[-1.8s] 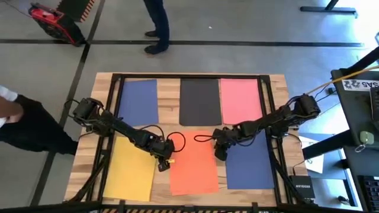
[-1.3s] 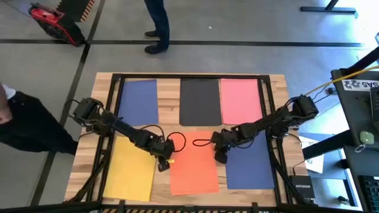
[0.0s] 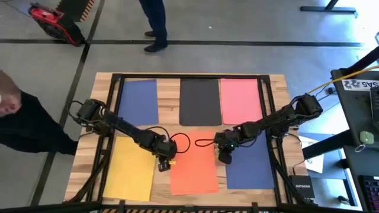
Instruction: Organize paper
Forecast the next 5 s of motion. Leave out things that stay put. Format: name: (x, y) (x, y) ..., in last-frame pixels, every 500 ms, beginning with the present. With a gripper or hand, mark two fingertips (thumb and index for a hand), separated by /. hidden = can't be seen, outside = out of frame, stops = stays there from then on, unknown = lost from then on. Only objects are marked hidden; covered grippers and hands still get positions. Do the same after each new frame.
orange paper sheet: (194, 162) (194, 162) (194, 162) (194, 164) (194, 166) (192, 168) (192, 169) stops
left gripper: (171, 152)/(172, 149) (176, 134)/(177, 131) (178, 127)/(178, 124) (178, 131)/(178, 128) (178, 135)/(179, 133) (178, 138)/(179, 136) (177, 140)/(177, 137) (174, 140)/(174, 137) (166, 139)/(166, 135) (158, 138)/(159, 133) (153, 137)/(153, 129)
right gripper: (218, 149)/(217, 147) (214, 141)/(213, 138) (213, 132)/(211, 130) (211, 134)/(210, 131) (210, 135)/(209, 133) (209, 138)/(208, 136) stops
human hand: (20, 104)/(13, 112) (18, 112)/(11, 120) (12, 111)/(6, 120) (13, 113)/(7, 122) (14, 115)/(8, 124) (9, 118)/(4, 128) outside outside outside outside (20, 123)/(15, 132)

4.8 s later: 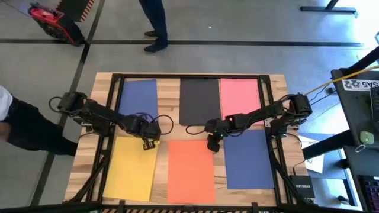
blue paper sheet: (138, 103) (138, 103) (138, 103) (139, 102) (142, 103) (149, 106) (157, 111) (168, 116) (181, 120) (199, 127) (213, 134)
left gripper: (153, 138)/(154, 131) (152, 135)/(152, 124) (151, 131)/(151, 118) (153, 123)/(151, 115) (153, 120)/(152, 117) (154, 120)/(153, 117) (161, 125)/(161, 122) (172, 127)/(171, 125) (180, 133)/(179, 132) (196, 142)/(196, 141) (216, 152)/(216, 150)
right gripper: (208, 140)/(207, 137) (209, 141)/(208, 138) (209, 141)/(208, 138) (209, 141)/(208, 138) (209, 141)/(208, 139) (209, 142)/(208, 140) (208, 142)/(208, 138) (210, 138)/(210, 134) (212, 136)/(213, 132) (219, 132)/(220, 129) (227, 129)/(227, 125)
human hand: (9, 128)/(5, 138) (37, 115)/(30, 123) (36, 108)/(25, 115) (60, 95)/(59, 102) (75, 49)/(71, 57) (87, 22)/(84, 31) outside outside outside outside outside

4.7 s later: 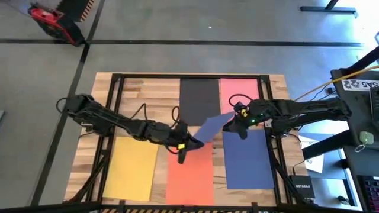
blue paper sheet: (207, 131) (217, 137) (226, 147) (237, 153) (241, 153) stops
left gripper: (204, 145)/(204, 143) (224, 156)/(224, 155) (234, 162)/(234, 161) (245, 163)/(245, 162) (247, 160)/(246, 159) (248, 156)/(247, 154) (249, 156)/(247, 152) (243, 149)/(237, 139) (227, 148)/(221, 129) (222, 159)/(214, 140) (212, 163)/(202, 146)
right gripper: (223, 131)/(223, 127) (229, 127)/(230, 124) (234, 124)/(235, 120) (236, 124)/(237, 119) (237, 124)/(237, 120) (237, 124)/(237, 120) (237, 124)/(237, 120) (238, 125)/(238, 122) (237, 125)/(237, 123) (232, 132)/(232, 130) (227, 141)/(228, 138)

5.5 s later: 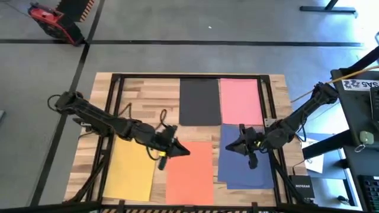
left gripper: (191, 153)/(177, 140) (184, 145)/(172, 133) (178, 137)/(167, 126) (174, 133)/(164, 123) (170, 130)/(160, 120) (167, 127)/(156, 118) (166, 127)/(156, 118) (166, 127)/(156, 118) (166, 127)/(156, 118) (166, 127)/(156, 118) (165, 123)/(155, 114)
right gripper: (226, 149)/(226, 146) (221, 152)/(220, 148) (216, 154)/(214, 150) (215, 157)/(213, 153) (216, 159)/(214, 156) (217, 161)/(215, 159) (220, 164)/(219, 162) (223, 166)/(222, 164) (224, 165)/(223, 163) (219, 154)/(218, 151) (222, 147)/(221, 144)

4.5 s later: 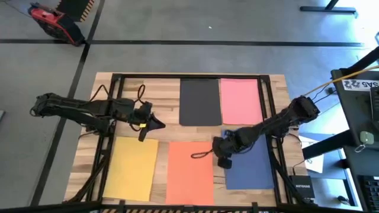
left gripper: (166, 127)/(156, 118) (165, 123)/(155, 114) (165, 120)/(155, 112) stops
right gripper: (219, 154)/(218, 151) (222, 147)/(221, 144) (222, 141)/(221, 138) (222, 136)/(221, 134) (222, 134)/(221, 132) (223, 134)/(222, 132) (224, 139)/(222, 136) (223, 146)/(222, 143) (225, 157)/(224, 154) (239, 183)/(238, 180) (250, 205)/(249, 202)

